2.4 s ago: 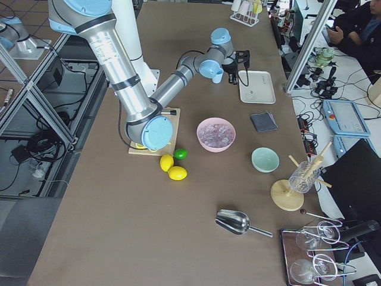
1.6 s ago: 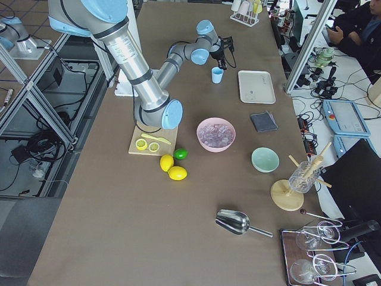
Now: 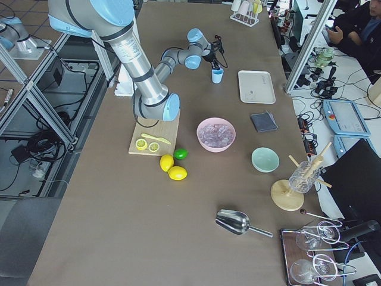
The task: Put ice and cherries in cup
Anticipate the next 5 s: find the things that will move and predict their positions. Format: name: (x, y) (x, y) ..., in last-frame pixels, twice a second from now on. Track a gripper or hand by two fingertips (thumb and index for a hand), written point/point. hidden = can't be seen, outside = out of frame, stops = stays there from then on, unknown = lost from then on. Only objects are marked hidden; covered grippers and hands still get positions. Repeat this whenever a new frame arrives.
hand on the right: (352, 33)/(348, 36) (352, 33)/(348, 35) (352, 33)/(348, 35) (352, 33)/(348, 35) (352, 33)/(348, 35) (352, 33)/(348, 35) (352, 33)/(348, 35) (352, 33)/(348, 35) (352, 33)/(348, 35) (352, 33)/(348, 35) (346, 28)/(342, 31)
robot's left gripper: (213, 1)/(211, 3) (213, 1)/(211, 4) (213, 1)/(211, 3) outside/(216, 2) outside/(222, 1) (227, 2)/(226, 3) (227, 9)/(225, 12) (222, 20)/(218, 23) (221, 27)/(216, 31) (224, 32)/(219, 36) (223, 35)/(218, 39)
robot's right gripper: (218, 66)/(219, 69) (220, 65)/(221, 69) (226, 61)/(228, 72) (233, 68)/(235, 80) (233, 74)/(236, 87) (234, 91)/(238, 105) (232, 122)/(237, 139) (220, 144)/(226, 162) (217, 149)/(222, 167) stops

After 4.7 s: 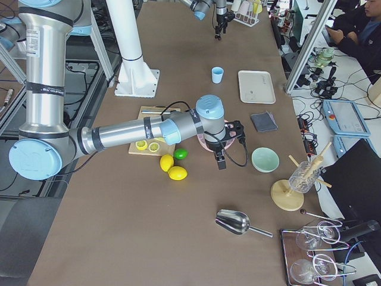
pair of dark cherries: (218, 38) (218, 38) (218, 38) (219, 37) (220, 35) (221, 35) (221, 42) (221, 49) (219, 57) (218, 65) hidden
hand on the right: (352, 33)/(348, 35) (343, 26)/(339, 29) (334, 19)/(330, 23) (332, 17)/(328, 22) stops
robot's left gripper: (223, 34)/(218, 38) (222, 35)/(218, 39) (222, 36)/(218, 39) (220, 38)/(219, 39) (222, 36)/(220, 37) (225, 32)/(224, 33) (228, 34)/(227, 34) (224, 49)/(223, 49) (220, 61)/(219, 61) (221, 65)/(220, 66) (222, 67)/(220, 68)
robot's right gripper: (216, 150)/(221, 167) (217, 149)/(222, 167) (217, 149)/(222, 167) (217, 149)/(222, 166) (217, 149)/(222, 167) (218, 148)/(223, 166) (219, 146)/(225, 164) (221, 144)/(226, 162) stops

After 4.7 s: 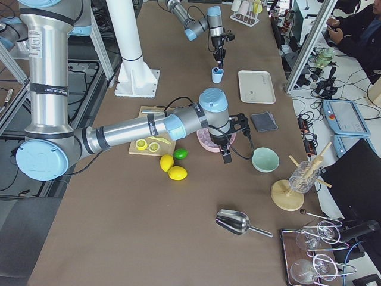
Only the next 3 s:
robot's left gripper: (221, 66)/(220, 67) (223, 64)/(219, 66) (228, 45)/(223, 48) (230, 27)/(228, 30) (229, 6)/(228, 10) outside outside
robot's right gripper: (221, 144)/(227, 161) (221, 142)/(227, 160) (221, 143)/(226, 161) (221, 148)/(226, 166) (222, 151)/(227, 169) (223, 152)/(229, 170) (224, 154)/(229, 172)

